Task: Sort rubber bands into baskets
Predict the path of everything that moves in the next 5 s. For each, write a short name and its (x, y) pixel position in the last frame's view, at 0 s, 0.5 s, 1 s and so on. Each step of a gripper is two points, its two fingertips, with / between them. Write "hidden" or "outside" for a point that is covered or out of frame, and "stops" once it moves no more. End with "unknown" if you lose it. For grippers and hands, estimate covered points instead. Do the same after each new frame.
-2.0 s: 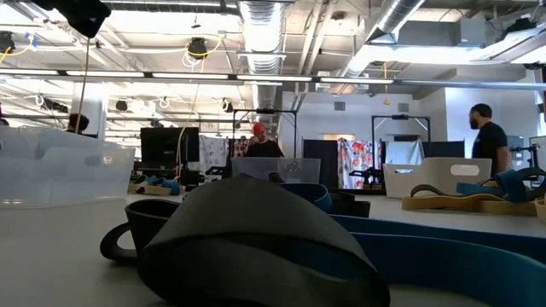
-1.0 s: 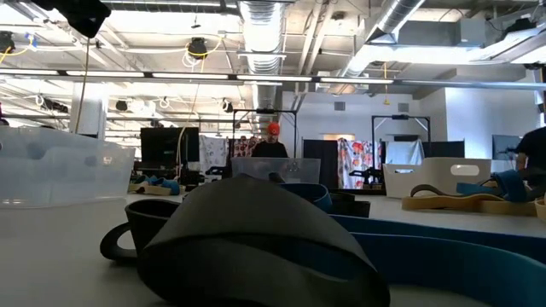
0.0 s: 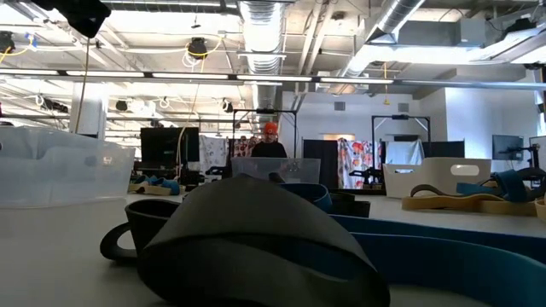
robot's right gripper: outside outside outside outside outside outside outside outside (426, 85)/(418, 91) outside outside

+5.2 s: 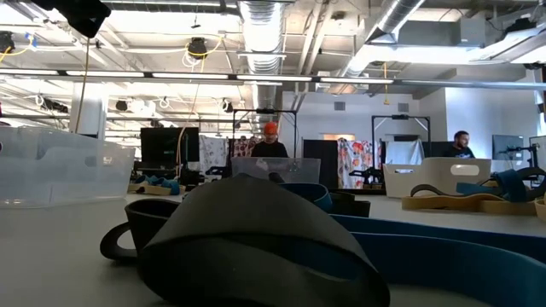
tan rubber band: hidden hidden hidden hidden hidden hidden (290, 104) (286, 125) (281, 151) (280, 160) hidden
robot's right gripper: outside (315, 104)/(309, 104) (304, 195)/(298, 188) (296, 195)/(292, 189) (291, 200)/(290, 198) (282, 151)/(282, 151) (284, 82)/(284, 82) (285, 89)/(285, 89) (283, 133)/(283, 133) (288, 149)/(290, 147) (291, 94)/(294, 92)

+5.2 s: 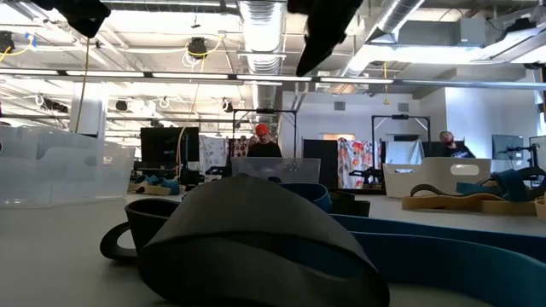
tan rubber band: (450, 203) (450, 203) (450, 203) (442, 197) (433, 192) (393, 146) (346, 72) (335, 74) (296, 117) (287, 149) (290, 159)
black rubber band: (447, 192) (447, 192) (447, 192) (447, 190) (447, 189) (437, 190) (418, 194) (411, 196) stops
blue rubber band: (494, 187) (494, 187) (494, 187) (490, 184) (485, 182) (477, 187) (468, 197) stops
robot's right gripper: (299, 72)/(299, 76) (320, 89)/(306, 96) (418, 160)/(394, 154) (434, 193)/(417, 185) (416, 214)/(409, 210) (369, 137)/(369, 137) (354, 6)/(354, 7) (322, 41)/(322, 42) (286, 86)/(286, 86) (274, 127)/(274, 127) (291, 139)/(294, 140)

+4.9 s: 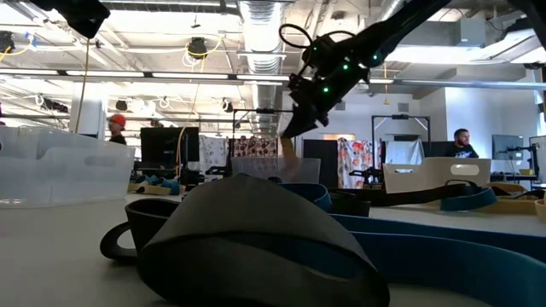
black rubber band: (411, 196) (411, 196) (411, 196) (411, 196) (411, 196) (387, 180) (401, 129) (418, 145) hidden hidden hidden
robot's right gripper: (284, 137)/(286, 138) (326, 125)/(329, 129) (387, 155)/(384, 159) (398, 188)/(394, 185) (403, 206)/(399, 202) (374, 168)/(374, 168) (392, 101)/(392, 101) (425, 133)/(427, 131) (425, 149)/(431, 145) (400, 123)/(407, 124) (369, 137)/(367, 141)

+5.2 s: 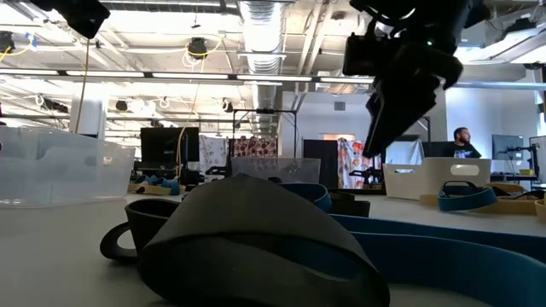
small black rubber band: (340, 200) (340, 200) (340, 200) (342, 189) (372, 167) (409, 144) hidden hidden hidden hidden hidden
robot's right gripper: (370, 156)/(365, 159) (352, 199)/(350, 194) (340, 201)/(341, 198) (345, 197)/(345, 197) (363, 128)/(363, 128) (416, 127)/(416, 127) (431, 157)/(433, 157) (429, 162)/(436, 158) (401, 137)/(405, 136) (361, 121)/(357, 124) (306, 173)/(303, 171)

